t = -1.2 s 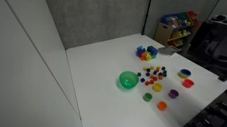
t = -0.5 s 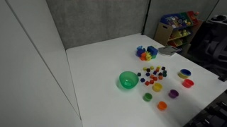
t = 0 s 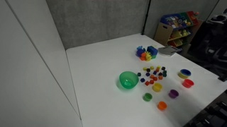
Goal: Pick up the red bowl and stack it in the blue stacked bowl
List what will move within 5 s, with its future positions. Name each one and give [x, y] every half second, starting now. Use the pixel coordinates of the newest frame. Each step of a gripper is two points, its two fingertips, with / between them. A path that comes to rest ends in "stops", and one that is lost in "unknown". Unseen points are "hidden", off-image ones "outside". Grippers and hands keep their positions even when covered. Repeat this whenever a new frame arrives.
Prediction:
red bowl: [188, 84] [188, 84] [188, 84] [188, 84] [188, 84] [188, 84] [188, 84] [188, 84] [187, 83] [186, 80] [186, 74]
gripper: [220, 56]/[209, 58] [209, 63]/[198, 65] [201, 69]/[191, 72] [200, 74]/[190, 77] [200, 76]/[190, 79] [197, 79]/[187, 82] [190, 82]/[180, 84] [188, 82]/[179, 84] [185, 83]/[181, 84] [184, 81]/[183, 81] [183, 74]/[182, 74]

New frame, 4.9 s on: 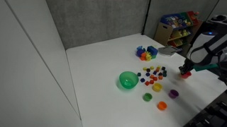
red bowl: [186, 74] [186, 70] [186, 68] [187, 69] [187, 71] [186, 74] [186, 77] [185, 79] stops
nested blue and yellow bowls: [184, 74] [184, 74] [184, 74] [184, 74] [184, 74] [185, 76] [184, 79] stops
gripper: [183, 75]/[182, 75] [184, 69]/[183, 69] [184, 68]/[183, 68] [184, 70]/[183, 70] [185, 71]/[184, 71] [185, 74]/[184, 74] [184, 77]/[183, 77] [186, 77]/[182, 78] [191, 73]/[181, 75] [198, 65]/[188, 68] [213, 54]/[202, 58]

